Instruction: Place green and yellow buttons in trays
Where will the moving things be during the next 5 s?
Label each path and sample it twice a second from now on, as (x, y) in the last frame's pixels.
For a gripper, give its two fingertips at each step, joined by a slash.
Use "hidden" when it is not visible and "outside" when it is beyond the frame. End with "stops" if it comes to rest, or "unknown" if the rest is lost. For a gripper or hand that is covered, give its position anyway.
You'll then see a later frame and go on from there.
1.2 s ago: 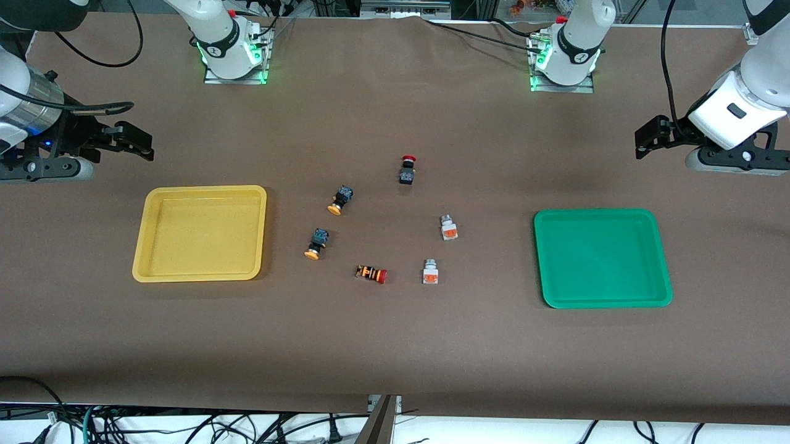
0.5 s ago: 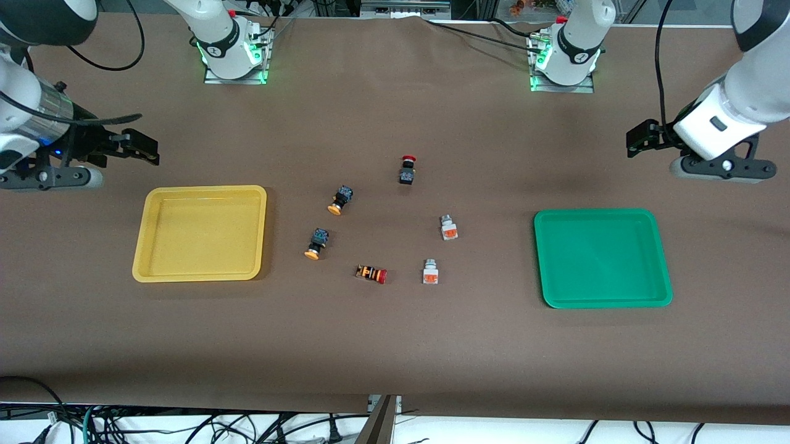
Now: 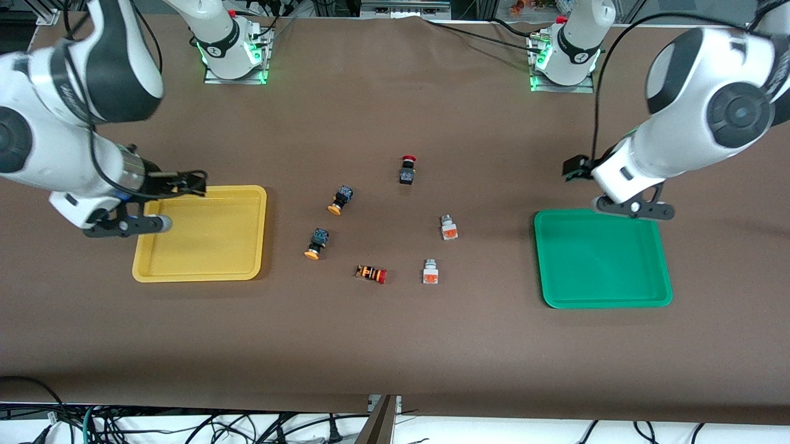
yellow-capped black button: (339, 200) (339, 200) (339, 200) (339, 200) (339, 200) (338, 202) (264, 220) (198, 231) (183, 232) stops
white and orange button: (448, 227) (448, 227) (448, 227) (448, 227) hidden hidden hidden hidden hidden (584, 257) (584, 257)
robot's left gripper: (569, 177)/(612, 183) (503, 217)/(540, 220) (469, 226)/(501, 228) (442, 232)/(473, 231) (436, 232)/(458, 230) (456, 232)/(471, 232) (546, 246)/(561, 251) (579, 258)/(593, 264) (546, 259)/(578, 272) (475, 261)/(509, 267) (426, 273)/(460, 277)
robot's right gripper: (157, 196)/(200, 193) (250, 202)/(289, 208) (304, 193)/(337, 205) (329, 190)/(357, 202) (336, 192)/(356, 200) (338, 196)/(351, 201) (261, 211)/(276, 213) (182, 226)/(197, 226) (176, 226)/(191, 226) (170, 231)/(201, 230) (221, 239)/(254, 239)

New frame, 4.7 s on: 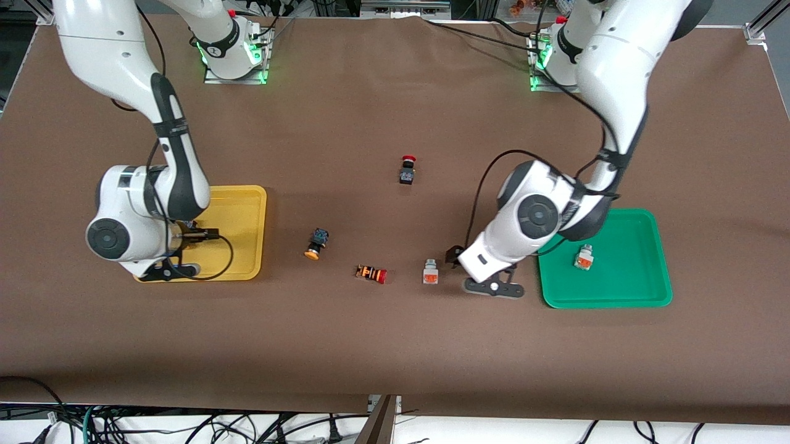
yellow-capped black button: (316, 243) (316, 243) (316, 243) (316, 244) (304, 245) (281, 245) (244, 236) (232, 228) stops
white and orange button: (430, 271) hidden hidden hidden hidden hidden (621, 275) (615, 273) stops
robot's left gripper: (453, 265)/(488, 270) (420, 272)/(453, 276) (419, 273)/(443, 275) (446, 280)/(461, 281) (520, 274)/(536, 279) (606, 273)/(621, 280) (612, 272)/(625, 280) (603, 269)/(628, 284) (610, 229)/(651, 243) (627, 177)/(676, 180) (629, 153)/(676, 153)
robot's right gripper: (179, 238)/(213, 235) (239, 236)/(272, 238) (288, 233)/(319, 241) (301, 238)/(331, 247) (312, 242)/(326, 246) (275, 242)/(290, 244) (227, 232)/(242, 232) (225, 226)/(241, 225) (197, 236)/(232, 234) (201, 235)/(238, 234) (155, 217)/(195, 216)

